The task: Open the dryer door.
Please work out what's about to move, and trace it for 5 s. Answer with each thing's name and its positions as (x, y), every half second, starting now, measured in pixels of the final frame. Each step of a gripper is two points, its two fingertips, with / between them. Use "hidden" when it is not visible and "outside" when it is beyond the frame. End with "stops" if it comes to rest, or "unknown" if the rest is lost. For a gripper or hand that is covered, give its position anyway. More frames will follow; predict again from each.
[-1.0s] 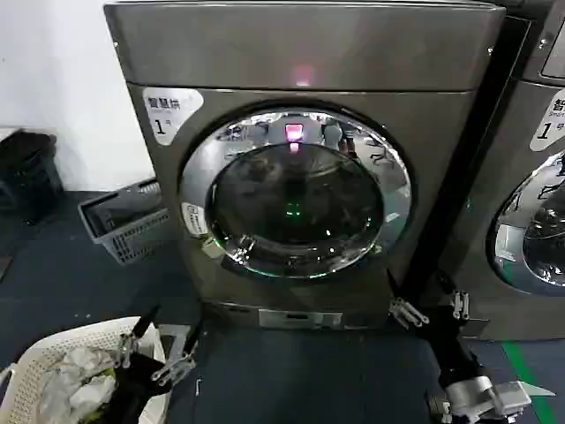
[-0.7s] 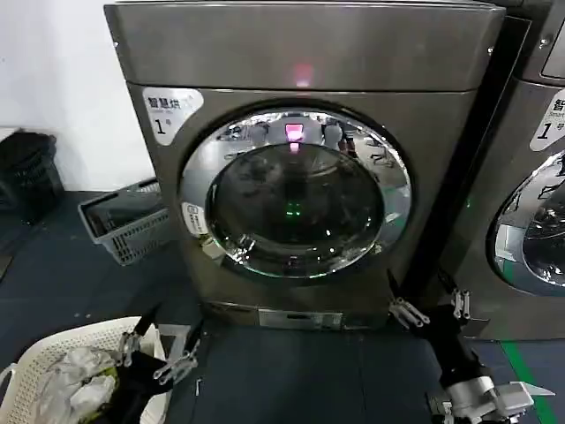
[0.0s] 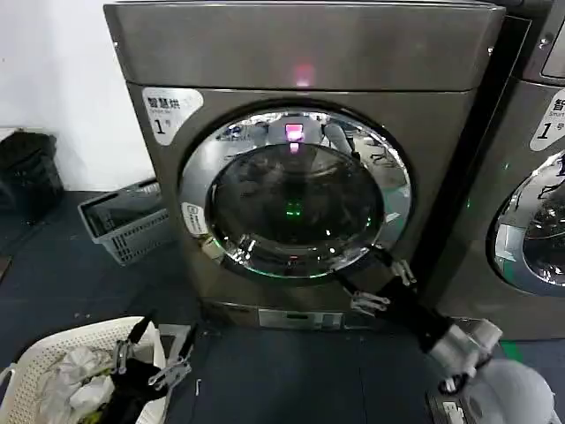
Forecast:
round chrome and glass dryer door: (295, 193) (295, 193) (295, 193) (295, 193) (295, 193) (295, 193) (294, 198) (297, 219) (299, 241) (302, 262) (307, 272)
left gripper: (154, 310)/(197, 324) (154, 313)/(198, 324) (158, 314)/(202, 326) (161, 314)/(204, 328) (163, 315)/(207, 329) (168, 315)/(208, 332) (162, 313)/(201, 330) (147, 286)/(184, 301) (133, 259)/(167, 272) (119, 231)/(149, 243) (219, 241)/(243, 271)
right gripper: (334, 271)/(368, 245) (289, 277)/(320, 252) (247, 263)/(274, 238) (221, 250)/(248, 225) (196, 248)/(222, 222) (186, 246)/(212, 222) (181, 260)/(208, 231) (204, 309)/(222, 271) (227, 358)/(237, 312) (251, 407)/(251, 352) (334, 375)/(331, 321)

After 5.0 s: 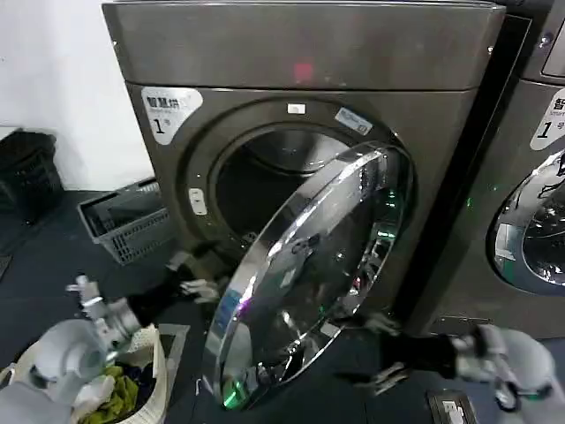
round chrome and glass dryer door: (307, 272) (320, 282) (427, 311) (493, 308) (512, 296) (521, 274) (522, 262) stops
left gripper: (219, 241)/(243, 271) (269, 263)/(285, 306) (340, 295)/(358, 342) (389, 298)/(411, 345) (427, 276)/(454, 320) (448, 256)/(478, 296) (401, 257)/(429, 295) (317, 272)/(340, 308) (232, 287)/(250, 320) (173, 300)/(180, 335) (130, 311)/(123, 352)
right gripper: (334, 375)/(331, 321) (440, 299)/(468, 268) outside outside outside outside outside outside outside outside outside

